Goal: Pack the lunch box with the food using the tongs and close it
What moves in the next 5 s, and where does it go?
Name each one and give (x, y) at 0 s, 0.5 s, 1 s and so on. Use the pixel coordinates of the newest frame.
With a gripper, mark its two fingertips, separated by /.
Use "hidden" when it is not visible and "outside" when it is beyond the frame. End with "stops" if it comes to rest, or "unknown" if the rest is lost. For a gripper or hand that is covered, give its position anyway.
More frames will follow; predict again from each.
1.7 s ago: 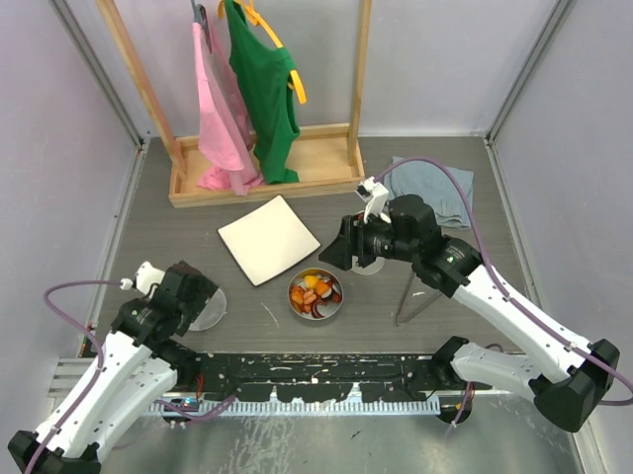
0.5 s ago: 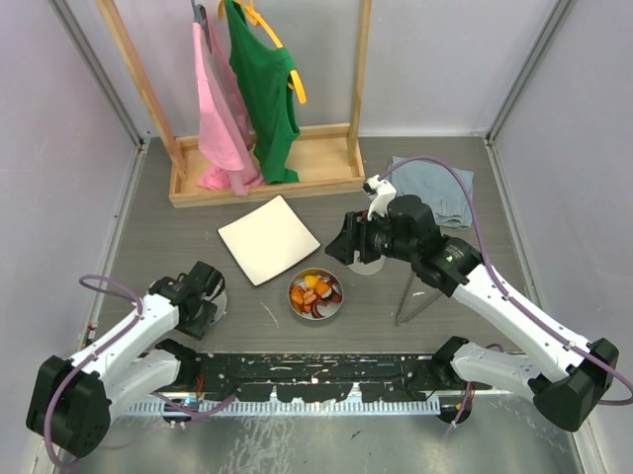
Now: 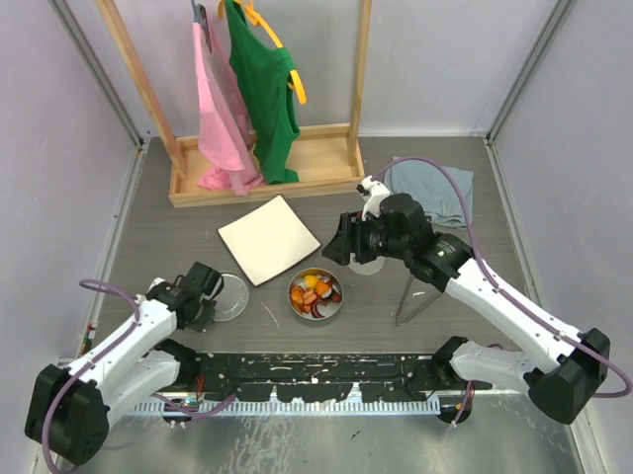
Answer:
round metal lid: (225, 297) (237, 280) (249, 263) (264, 258) (280, 255) (294, 253) (304, 253) (309, 255) (311, 257) (309, 258) (307, 254)
robot's left gripper: (207, 319)/(208, 318) (198, 304)/(199, 303) (219, 276)/(220, 275) (255, 260)/(256, 260) (260, 257)/(260, 257) (258, 256)/(268, 254) (263, 257)/(279, 243) (281, 251)/(286, 222) (294, 256)/(298, 229) (305, 253)/(308, 240) (299, 243)/(300, 239)
robot's right gripper: (323, 252)/(342, 247) (335, 259)/(360, 255) (331, 254)/(356, 250) (300, 258)/(316, 255) (299, 259)/(303, 259) (304, 260)/(308, 259) (322, 253)/(326, 249) (325, 253)/(328, 249) (331, 259)/(333, 254) (320, 260)/(323, 255) (312, 280)/(322, 261)

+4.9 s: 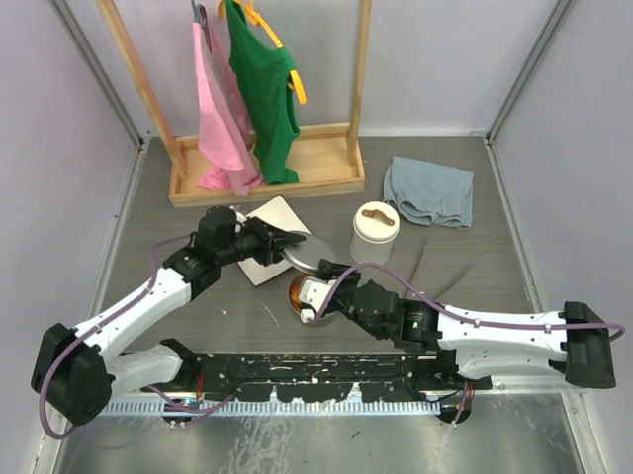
round metal lid: (308, 253) (306, 258) (304, 263) (315, 271) (324, 280) (331, 288) (339, 296) (339, 298) (339, 298) (336, 296) (324, 291)
round metal lunch box with food: (315, 294) (315, 294) (315, 294) (315, 294) (315, 294) (314, 295) (313, 295) (312, 295) (310, 295) (306, 295) (301, 296)
robot's left gripper: (302, 243)/(303, 239) (294, 247)/(295, 244) (301, 253)/(302, 251) (312, 260)/(313, 258) (322, 272)/(324, 270) (320, 282)/(328, 277) (306, 282)/(319, 277) (309, 295)/(326, 292) (318, 297)/(325, 295) (321, 295)/(325, 294) (308, 281)/(311, 280)
robot's right gripper: (314, 274)/(321, 259) (314, 283)/(338, 260) (330, 276)/(349, 279) (333, 276)/(341, 286) (341, 276)/(350, 288) (341, 280)/(352, 294) (341, 286)/(354, 299) (340, 285)/(354, 297) (340, 285)/(354, 297) (344, 282)/(360, 294) (347, 281)/(364, 293)

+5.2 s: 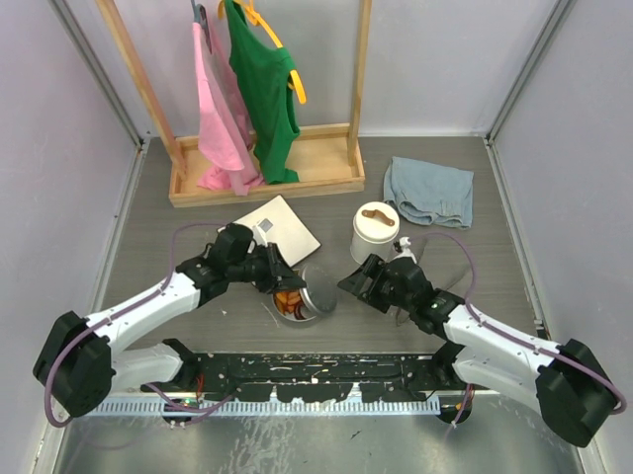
round metal lid: (318, 289) (312, 290) (305, 286) (294, 277) (284, 270) (288, 280) (292, 289) (280, 290) (249, 308) (218, 326) (226, 323)
round metal lunch box with food: (298, 297) (289, 298) (284, 299) (284, 299) (284, 299) (284, 299) (284, 299) (296, 292) (295, 291) (295, 290) (307, 282)
robot's left gripper: (301, 285)/(304, 283) (297, 286)/(298, 285) (306, 278)/(307, 277) (295, 262)/(295, 261) (283, 260)/(283, 260) (296, 268)/(296, 268) (289, 283)/(290, 283) (256, 297)/(261, 293) (246, 311)/(255, 303) (211, 311)/(232, 288) (179, 329)/(200, 298)
robot's right gripper: (340, 284)/(358, 296) (323, 290)/(341, 300) (317, 284)/(334, 293) (318, 273)/(334, 281) (309, 275)/(325, 283) (308, 275)/(325, 283) (308, 275)/(324, 283) (298, 280)/(316, 286) (294, 288)/(315, 292) (265, 322)/(287, 315) (241, 332)/(264, 321)

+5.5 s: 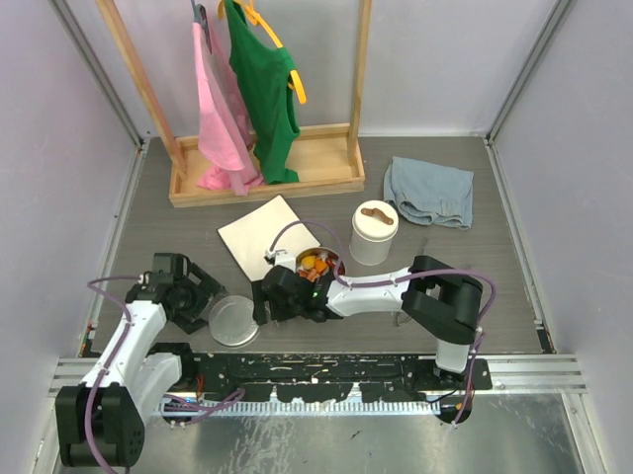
round metal lid: (234, 321) (247, 316) (252, 313) (259, 320) (267, 330) (268, 336) (268, 342) (268, 341) (267, 340) (268, 341) (275, 343)
robot's left gripper: (206, 323)/(226, 295) (221, 319)/(236, 296) (225, 309)/(238, 290) (228, 291)/(241, 273) (253, 274)/(268, 258) (241, 297)/(261, 281) (236, 325)/(258, 312) (240, 328)/(261, 317) (242, 327)/(261, 316) (244, 327)/(260, 317) (246, 331)/(261, 321)
robot's right gripper: (255, 317)/(281, 310) (254, 317)/(274, 314) (261, 315)/(280, 312) (264, 304)/(284, 303) (277, 287)/(296, 288) (286, 314)/(306, 314) (282, 355)/(301, 359) (281, 344)/(296, 351) (277, 341)/(289, 351) (275, 340)/(293, 354) (285, 338)/(298, 353)

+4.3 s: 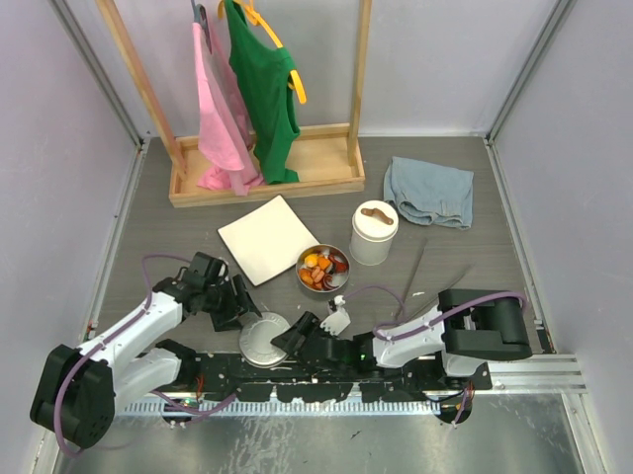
round metal lid: (266, 340) (272, 342) (279, 345) (286, 340) (289, 336) (289, 332) (288, 327) (285, 319) (263, 315) (246, 318) (246, 316)
robot's left gripper: (242, 326)/(260, 316) (245, 330)/(261, 320) (251, 336)/(265, 326) (259, 331)/(273, 319) (260, 331)/(275, 318) (260, 330)/(276, 318) (263, 315)/(278, 304) (259, 309)/(274, 298) (260, 308)/(271, 300) (224, 305)/(241, 293) (214, 318)/(229, 305)
robot's right gripper: (273, 340)/(290, 353) (285, 338)/(296, 354) (299, 337)/(307, 351) (306, 330)/(315, 342) (308, 328)/(322, 340) (298, 328)/(314, 336) (299, 327)/(316, 334) (295, 325)/(312, 329) (286, 315)/(301, 319) (272, 317)/(290, 318) (266, 314)/(284, 314)

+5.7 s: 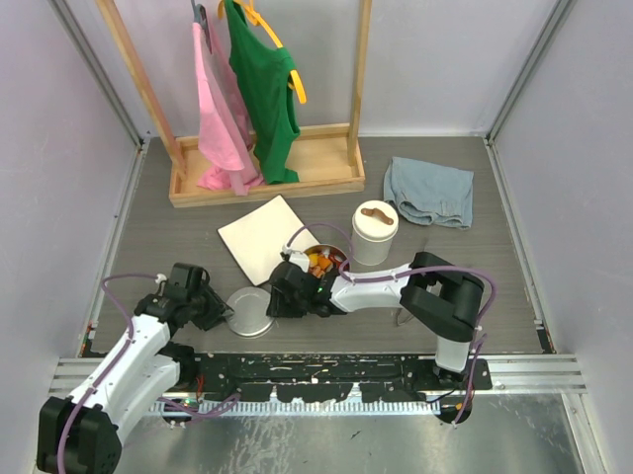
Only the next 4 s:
round metal lid: (250, 311) (253, 310) (255, 309) (256, 308) (258, 310) (270, 310) (282, 312) stops
robot's left gripper: (224, 319)/(231, 312) (226, 316)/(231, 311) (228, 317)/(236, 309) (232, 311)/(239, 306) (232, 317)/(236, 313) (235, 312)/(239, 309) (237, 311)/(248, 301) (251, 311)/(264, 303) (257, 314)/(263, 311)
robot's right gripper: (268, 313)/(277, 313) (272, 309)/(278, 309) (270, 306)/(285, 307) (274, 298)/(283, 298) (276, 304)/(283, 304) (279, 311)/(286, 311) (278, 307)/(291, 307) (299, 313)/(315, 315) (299, 316)/(308, 317)

